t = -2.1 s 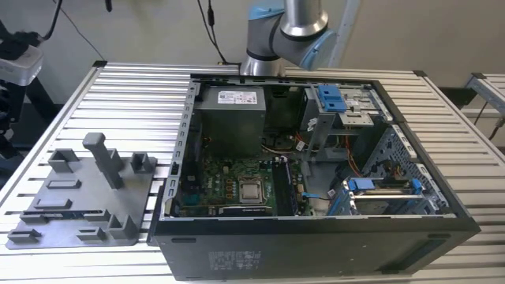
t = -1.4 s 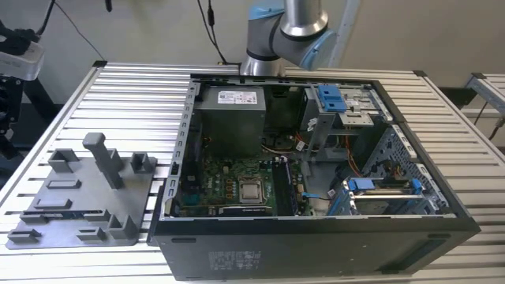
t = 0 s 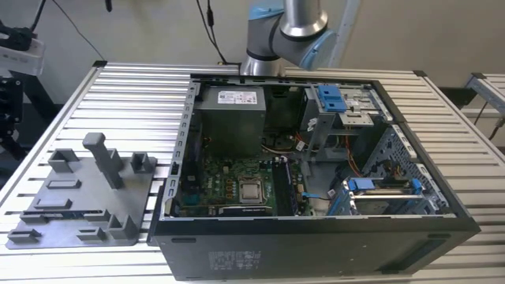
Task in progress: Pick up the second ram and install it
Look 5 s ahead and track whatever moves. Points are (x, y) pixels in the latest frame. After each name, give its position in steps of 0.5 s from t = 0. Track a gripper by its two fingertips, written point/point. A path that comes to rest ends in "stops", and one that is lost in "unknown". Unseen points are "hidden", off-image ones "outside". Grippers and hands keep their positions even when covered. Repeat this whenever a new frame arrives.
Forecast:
gripper: (17, 161)/(17, 161) (17, 161)/(17, 162) (16, 162)/(16, 162) (15, 162)/(15, 162) (15, 162)/(15, 163) (15, 162)/(15, 163) (18, 159)/(13, 166) (21, 154)/(8, 171) stops

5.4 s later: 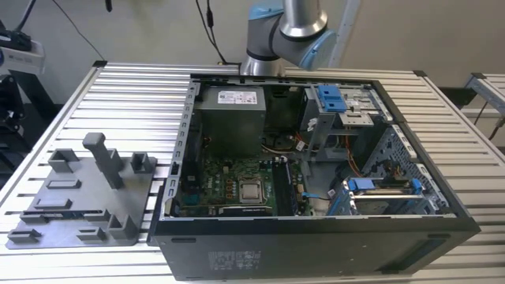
gripper: (24, 155)/(10, 174) (26, 158)/(13, 176) (28, 160)/(15, 178) (28, 161)/(15, 179) (29, 161)/(16, 180) (30, 163)/(17, 181) (31, 165)/(18, 183) (32, 166)/(19, 185) (33, 168)/(20, 186) stops

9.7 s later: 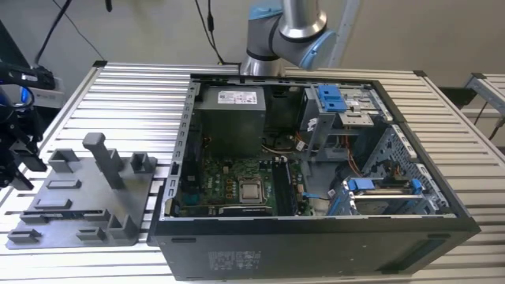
gripper: (40, 174)/(28, 192) (41, 175)/(30, 193) (42, 177)/(31, 194) (43, 178)/(32, 196) (44, 180)/(34, 197) (44, 180)/(34, 197) (45, 180)/(34, 197) (45, 181)/(35, 198) (47, 183)/(37, 200) (50, 186)/(40, 203) (52, 189)/(43, 206)

